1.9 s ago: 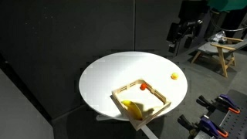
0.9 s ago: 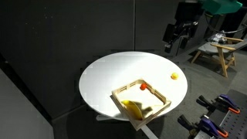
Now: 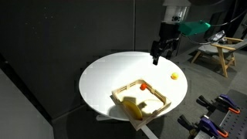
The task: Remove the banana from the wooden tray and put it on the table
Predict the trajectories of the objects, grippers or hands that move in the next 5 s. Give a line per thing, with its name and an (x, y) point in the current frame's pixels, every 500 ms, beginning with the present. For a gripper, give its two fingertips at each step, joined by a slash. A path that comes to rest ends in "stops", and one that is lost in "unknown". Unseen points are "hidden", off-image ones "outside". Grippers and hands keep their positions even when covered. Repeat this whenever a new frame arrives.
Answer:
gripper: (168, 60)/(156, 65) (161, 64)/(150, 69) (157, 69)/(146, 75) (153, 71)/(144, 79) (153, 74)/(144, 82) (154, 76)/(144, 83) (154, 76)/(144, 83) (155, 79)/(146, 87) (155, 83)/(146, 91) (154, 88)/(146, 96) (152, 90)/(143, 98)

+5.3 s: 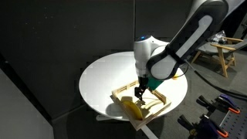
yellow banana: (134, 109) (134, 109) (134, 109) (134, 109) (134, 109) (134, 109) (134, 109) (135, 107) (136, 106) (135, 102) (136, 97)
gripper: (151, 91)/(142, 99) (148, 93)/(138, 101) (144, 95)/(135, 103) (142, 97)/(133, 105) (143, 98)/(133, 106) (143, 98)/(134, 106) (143, 99)/(134, 108) (142, 102)/(136, 107) (140, 102)/(137, 106) (139, 99)/(135, 103) (140, 95)/(136, 99)

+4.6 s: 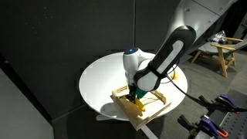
yellow banana: (135, 101) (137, 96) (140, 88) (146, 81) (151, 75) (157, 70) (163, 64) (164, 63) stops
gripper: (139, 99)/(135, 102) (140, 94)/(136, 98) (143, 87)/(138, 90) (150, 80)/(145, 82) (158, 74)/(153, 76) (164, 68)/(159, 70) (167, 64)/(163, 65) (170, 62)/(165, 63) (171, 63)/(166, 64) stops

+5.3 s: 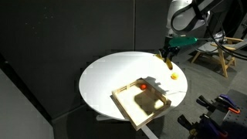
yellow banana: (165, 61) (167, 58) (167, 60) (167, 65) (168, 70) (168, 74) (169, 76) (168, 79) (167, 82) stops
gripper: (170, 61)/(165, 62) (172, 58)/(167, 59) (172, 61)/(167, 61) (172, 65)/(167, 66) (171, 70)/(167, 71) (172, 74)/(168, 75) (173, 75)/(169, 76) (175, 74)/(167, 76) (176, 70)/(166, 73) (177, 64)/(166, 67) (178, 60)/(167, 63)

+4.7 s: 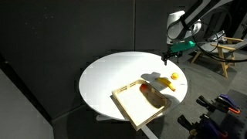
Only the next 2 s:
gripper: (177, 62)/(166, 65) (179, 59)/(168, 62) (185, 56)/(173, 60) (190, 52)/(178, 56) (191, 48)/(180, 52)

